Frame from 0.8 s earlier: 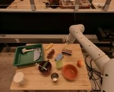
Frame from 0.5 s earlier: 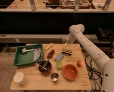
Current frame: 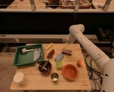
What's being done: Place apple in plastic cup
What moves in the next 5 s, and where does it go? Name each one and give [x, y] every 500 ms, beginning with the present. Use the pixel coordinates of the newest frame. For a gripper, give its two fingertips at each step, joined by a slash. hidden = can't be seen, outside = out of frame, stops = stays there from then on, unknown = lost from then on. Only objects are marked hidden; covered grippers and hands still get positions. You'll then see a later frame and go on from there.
robot's right gripper: [69, 42]/[64, 50] [69, 42]/[64, 50] [69, 42]/[64, 50] [69, 42]/[64, 50] [70, 43]/[65, 50] [76, 48]/[70, 55] [79, 52]/[73, 59] [83, 53]/[76, 60] [83, 53]/[76, 60] [84, 55]/[76, 61] [84, 57]/[76, 62]

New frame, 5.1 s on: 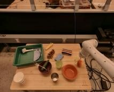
red apple: [80, 64] [80, 64] [80, 64] [80, 64] [80, 63] [79, 63] [73, 62] [66, 59] [59, 57] [60, 60] [60, 62]
robot's right gripper: [85, 58]/[76, 62] [86, 60]/[76, 62] [86, 61]/[76, 63] [86, 63]/[75, 65] [84, 64]/[76, 65] [83, 64]/[76, 65] [81, 61]/[74, 62] [71, 56]/[65, 58] [62, 56]/[57, 60] [62, 59]/[57, 64] [64, 59]/[57, 66]

